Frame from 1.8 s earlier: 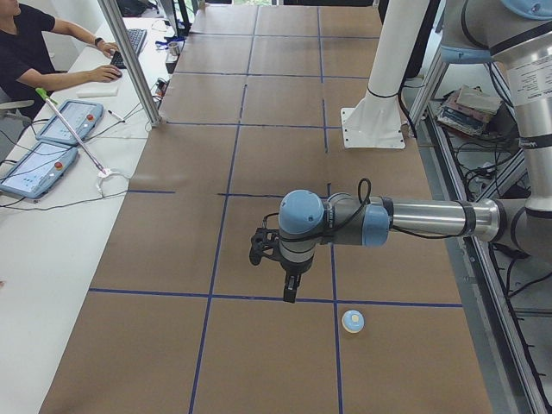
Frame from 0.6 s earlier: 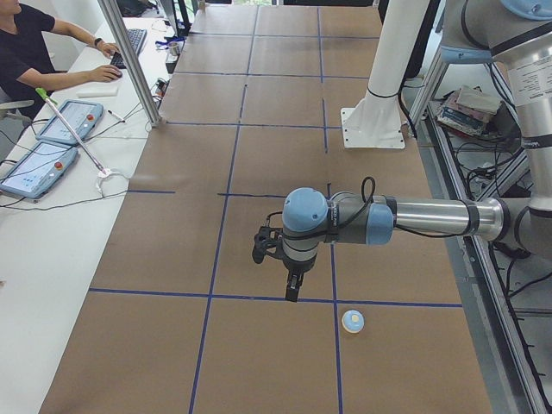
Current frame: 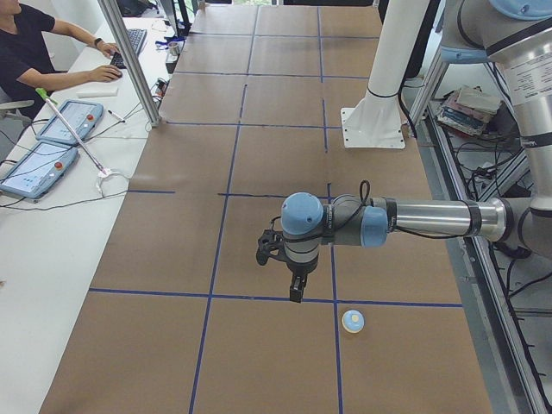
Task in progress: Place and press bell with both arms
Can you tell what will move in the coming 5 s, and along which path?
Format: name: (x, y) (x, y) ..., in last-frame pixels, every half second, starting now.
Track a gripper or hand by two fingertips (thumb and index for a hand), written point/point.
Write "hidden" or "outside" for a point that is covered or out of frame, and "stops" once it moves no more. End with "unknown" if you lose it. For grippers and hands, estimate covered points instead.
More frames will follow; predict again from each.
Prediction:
small blue bell: (353, 321) (353, 321) (353, 321) (353, 321) (353, 321) (353, 321) (353, 321) (351, 319) (345, 311) hidden hidden
hand on the left: (115, 67)/(122, 73) (105, 58)/(112, 63) (96, 49)/(103, 54) (96, 53)/(103, 57) stops
hand on the right: (110, 57)/(118, 50) (100, 53)/(107, 51) (90, 50)/(97, 53) (93, 53)/(100, 56) (97, 55)/(103, 59) (97, 55)/(103, 59) (97, 55)/(103, 59) (97, 55)/(103, 59) (98, 55)/(104, 59) (103, 50)/(110, 52) (109, 46)/(115, 45)
robot's left gripper: (298, 297)/(306, 268) (314, 323)/(320, 293) (329, 333)/(334, 303) (340, 335)/(345, 306) (350, 334)/(355, 305) (353, 338)/(359, 310) (353, 336)/(360, 309) (353, 333)/(360, 310) (342, 315)/(347, 296) (308, 254)/(312, 237) (281, 197)/(284, 181)

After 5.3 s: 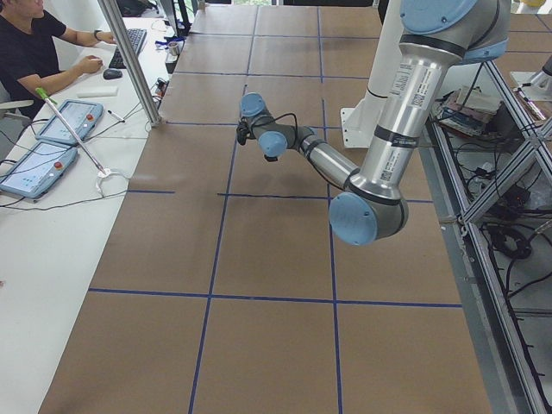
hand on the right: (112, 43)/(119, 41) (114, 44)/(121, 41) (108, 48)/(115, 48) (102, 52)/(109, 55) (98, 55)/(105, 60) stops
robot's left gripper: (275, 160)/(277, 147) (266, 133)/(265, 121) (263, 126)/(260, 116) (262, 127)/(259, 117) (261, 124)/(258, 111) (262, 120)/(257, 105) (267, 135)/(262, 117) (280, 155)/(277, 135) (286, 160)/(283, 141) stops
robot's right gripper: (294, 4)/outside (295, 5)/(292, 0) (295, 5)/(292, 1) (295, 6)/(292, 2) (293, 8)/(291, 4) (277, 23)/(276, 17) (273, 66)/(274, 58) (267, 97)/(269, 92) (258, 112)/(258, 112) (254, 117)/(254, 117) (253, 119)/(253, 119)

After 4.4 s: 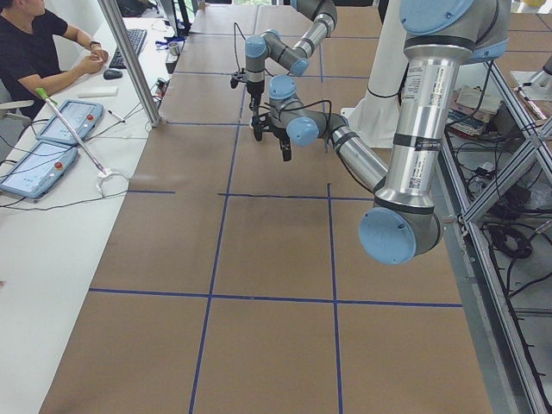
robot's left gripper: (286, 160)/(283, 141) (286, 160)/(283, 141) (286, 160)/(283, 141) (286, 160)/(283, 140) (286, 160)/(283, 140) (286, 159)/(283, 140) (287, 159)/(283, 139) (288, 156)/(286, 137) (279, 138)/(278, 120) (269, 120)/(266, 106) (264, 116)/(262, 102)
robot's right gripper: (255, 116)/(255, 116) (253, 119)/(253, 119) (253, 119)/(253, 119) (254, 119)/(254, 119) (255, 118)/(255, 118) (256, 119)/(256, 119) (258, 104)/(258, 104) (260, 77)/(260, 77) (264, 51)/(264, 49) (271, 37)/(270, 29) (272, 36)/(271, 28)

